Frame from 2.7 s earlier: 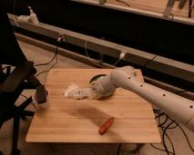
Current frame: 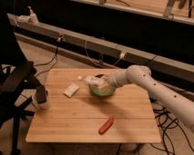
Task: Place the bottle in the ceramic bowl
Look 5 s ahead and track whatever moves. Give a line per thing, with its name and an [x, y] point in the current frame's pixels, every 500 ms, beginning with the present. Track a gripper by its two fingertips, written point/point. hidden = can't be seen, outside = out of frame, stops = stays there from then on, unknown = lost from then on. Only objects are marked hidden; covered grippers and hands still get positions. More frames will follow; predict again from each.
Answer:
clear plastic bottle: [94, 81] [96, 81] [98, 80] [99, 79] [101, 79] [102, 79] [102, 80] stops
robot's right gripper: [101, 87]/[103, 80] [104, 82]/[104, 81] [110, 80]/[112, 76] [108, 83]/[112, 77] [108, 84]/[112, 78] [107, 85]/[111, 79] [106, 85]/[111, 79] [106, 86]/[110, 80] [106, 87]/[110, 81] [105, 89]/[111, 80] [104, 90]/[114, 77]

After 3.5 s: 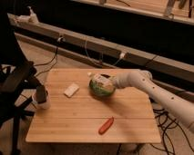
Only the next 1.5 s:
robot's right gripper: [106, 86]/[110, 80] [106, 87]/[110, 81] [105, 89]/[111, 80] [104, 90]/[114, 77]

